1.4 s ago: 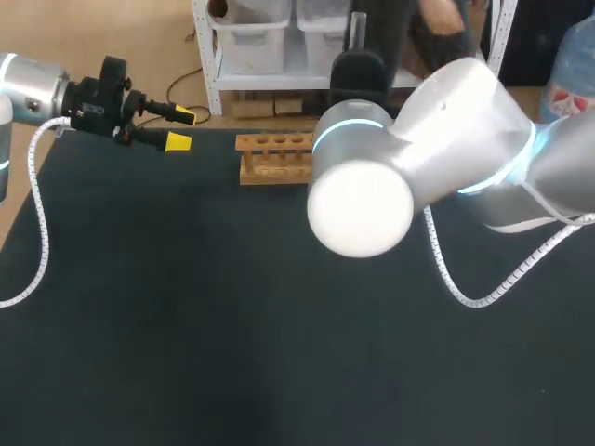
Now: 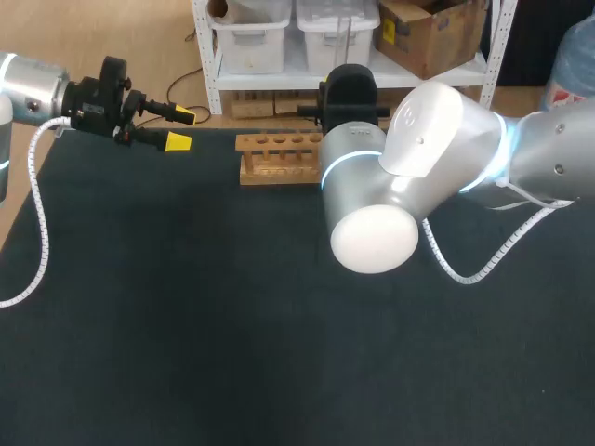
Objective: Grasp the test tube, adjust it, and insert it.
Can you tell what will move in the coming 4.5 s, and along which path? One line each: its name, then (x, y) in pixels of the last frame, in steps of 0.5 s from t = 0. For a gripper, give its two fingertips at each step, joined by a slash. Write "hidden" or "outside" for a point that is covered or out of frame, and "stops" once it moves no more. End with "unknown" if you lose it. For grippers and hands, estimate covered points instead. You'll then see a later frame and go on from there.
clear glass test tube: (337, 79) (337, 81) (337, 84) (336, 94) (336, 104) (335, 110) (335, 116) stops
right gripper: (331, 74)/(345, 74) (331, 77)/(345, 77) (332, 81)/(346, 81) (331, 90)/(345, 90) (330, 100)/(344, 101) (328, 106)/(343, 107) (327, 112)/(342, 114) (310, 110)/(358, 112) (292, 102)/(374, 104) (288, 98)/(376, 100)

